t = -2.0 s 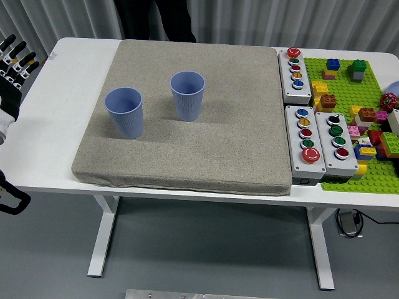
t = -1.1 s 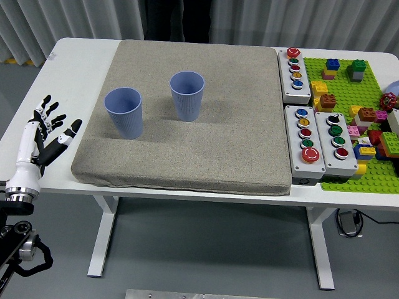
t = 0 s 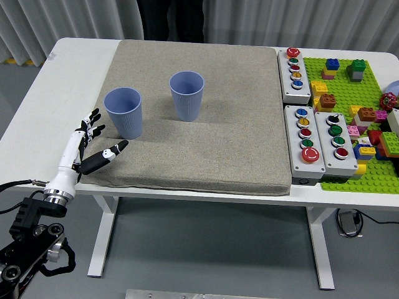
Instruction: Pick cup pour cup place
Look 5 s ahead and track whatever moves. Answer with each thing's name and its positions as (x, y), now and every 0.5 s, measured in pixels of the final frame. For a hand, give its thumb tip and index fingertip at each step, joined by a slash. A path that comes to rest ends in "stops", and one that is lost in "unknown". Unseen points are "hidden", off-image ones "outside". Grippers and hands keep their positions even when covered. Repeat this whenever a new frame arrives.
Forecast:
blue plastic cup: (125, 113) (125, 113) (125, 113) (125, 113) (125, 113) (125, 113) (125, 113) (125, 113) (127, 112) (130, 108) (134, 67)
white and black robot hand: (127, 142)/(97, 110) (130, 135)/(101, 103) (137, 132)/(105, 102) (139, 128)/(107, 98) (141, 123)/(110, 93) (144, 119)/(114, 89) (146, 117)/(117, 92) (144, 117)/(118, 96) (147, 116)/(122, 96) (150, 113)/(125, 93) (153, 80)/(128, 50)

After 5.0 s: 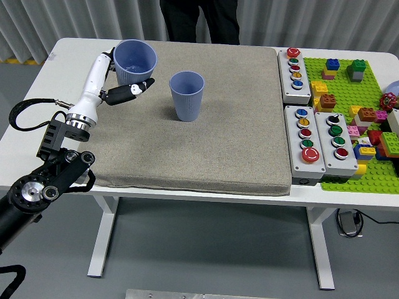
blue plastic cup: (134, 67) (144, 60) (146, 53) (148, 53) (153, 53) (157, 57) stops
white and black robot hand: (153, 80)/(128, 50) (161, 77)/(142, 41) (162, 73)/(149, 34) (163, 75)/(155, 35) (166, 75)/(161, 35) (168, 77)/(166, 39) (168, 77)/(166, 40) (170, 75)/(170, 37) (169, 73)/(170, 35) (167, 75)/(170, 38) (166, 75)/(170, 38)

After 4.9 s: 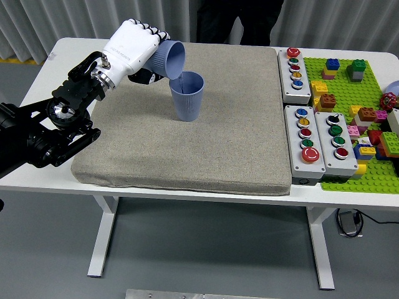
blue plastic cup: (160, 57) (161, 56) (165, 55) (166, 57) (151, 32) (109, 20) (95, 48) (107, 91) (119, 111) (120, 122) (122, 125)
white and black robot hand: (166, 75)/(170, 39) (166, 73)/(171, 37) (166, 72)/(175, 36) (167, 73)/(177, 37) (161, 54)/(158, 12) (131, 26)/(100, 2) (120, 54)/(84, 34) (130, 97)/(96, 79) (141, 115)/(109, 99) (141, 127)/(110, 110) (143, 130)/(113, 110)

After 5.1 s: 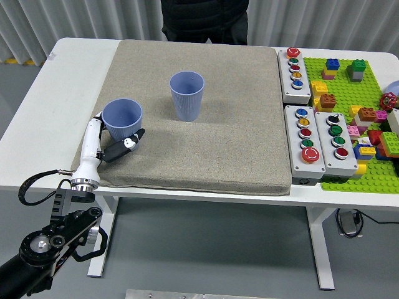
white and black robot hand: (144, 130)/(114, 110) (143, 130)/(115, 98) (139, 131)/(109, 97) (126, 135)/(92, 101) (117, 138)/(82, 100) (85, 111)/(43, 74) outside (0, 5)/(10, 0) outside outside outside

